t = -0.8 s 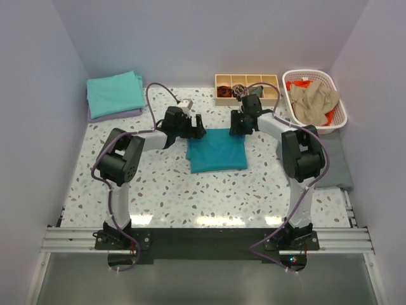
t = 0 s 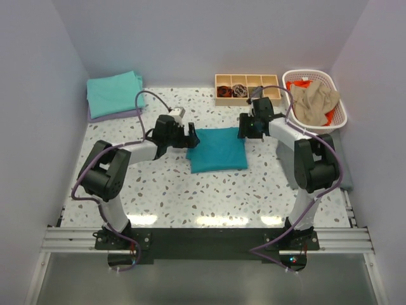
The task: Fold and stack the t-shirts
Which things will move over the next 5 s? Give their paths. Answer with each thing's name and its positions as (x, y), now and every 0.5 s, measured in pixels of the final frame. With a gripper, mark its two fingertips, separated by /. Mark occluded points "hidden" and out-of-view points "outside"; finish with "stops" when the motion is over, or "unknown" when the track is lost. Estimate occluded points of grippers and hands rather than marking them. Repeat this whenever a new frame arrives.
folded teal t-shirt: (218, 150) (218, 150) (224, 153) (224, 155) (219, 149) (202, 129) (185, 108) (155, 91) (127, 88) (121, 93) (121, 96)
robot's left gripper: (182, 140)/(199, 141) (188, 148)/(204, 150) (199, 157)/(211, 158) (190, 155)/(206, 156) (196, 155)/(211, 156) (218, 149)/(218, 149) (179, 92)/(179, 92) (130, 77)/(130, 77) (110, 72)/(110, 72) (86, 74)/(96, 75) (82, 88)/(103, 87)
robot's right gripper: (238, 137)/(248, 137) (238, 140)/(247, 141) (235, 145)/(244, 146) (239, 142)/(249, 142) (242, 139)/(252, 140) (243, 142)/(254, 143) (244, 144)/(254, 144) (242, 146)/(252, 147) (239, 150)/(249, 150) (237, 148)/(246, 149) (236, 148)/(246, 148)

